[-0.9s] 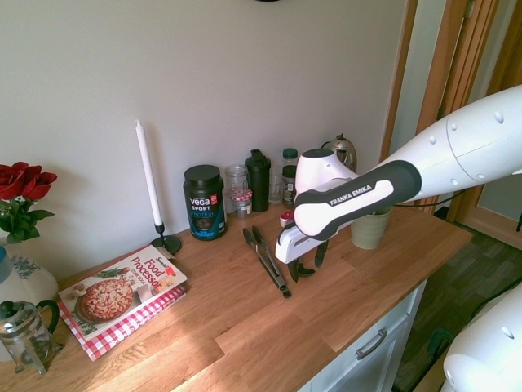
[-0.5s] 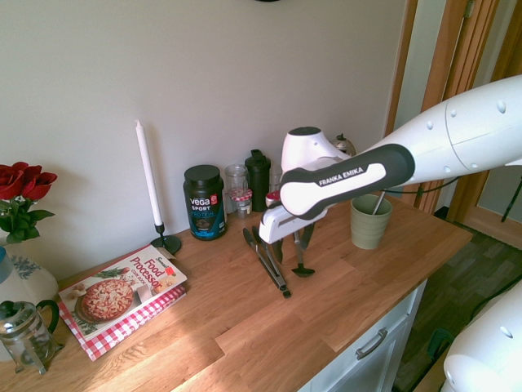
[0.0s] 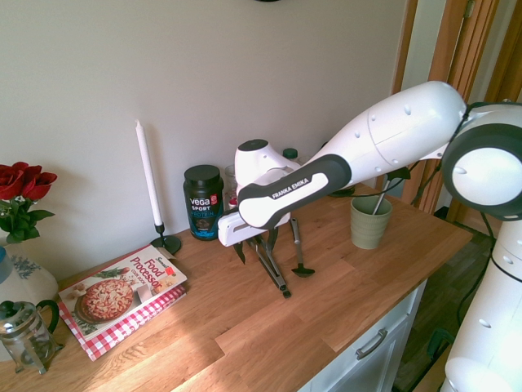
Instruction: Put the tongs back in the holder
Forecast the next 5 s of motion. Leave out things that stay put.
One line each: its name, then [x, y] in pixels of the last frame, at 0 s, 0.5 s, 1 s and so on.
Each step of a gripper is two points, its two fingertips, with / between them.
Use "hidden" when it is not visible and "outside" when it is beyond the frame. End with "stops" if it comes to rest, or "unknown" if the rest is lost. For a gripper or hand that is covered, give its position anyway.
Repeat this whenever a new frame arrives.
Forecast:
metal tongs with black tips: [267, 260] [267, 260] [266, 261] [265, 261] [263, 255] [270, 224] [315, 149] [338, 153] [357, 170] [364, 184] [364, 193]
robot gripper: [244, 264]/[271, 252] [238, 266]/[263, 255] [242, 263]/[260, 256] [248, 260]/[259, 256] [250, 252]/[257, 249] [257, 220]/[265, 216] [305, 143]/[313, 139] [330, 145]/[338, 142] [351, 161]/[359, 158] [359, 174]/[367, 171] [356, 184]/[370, 179]

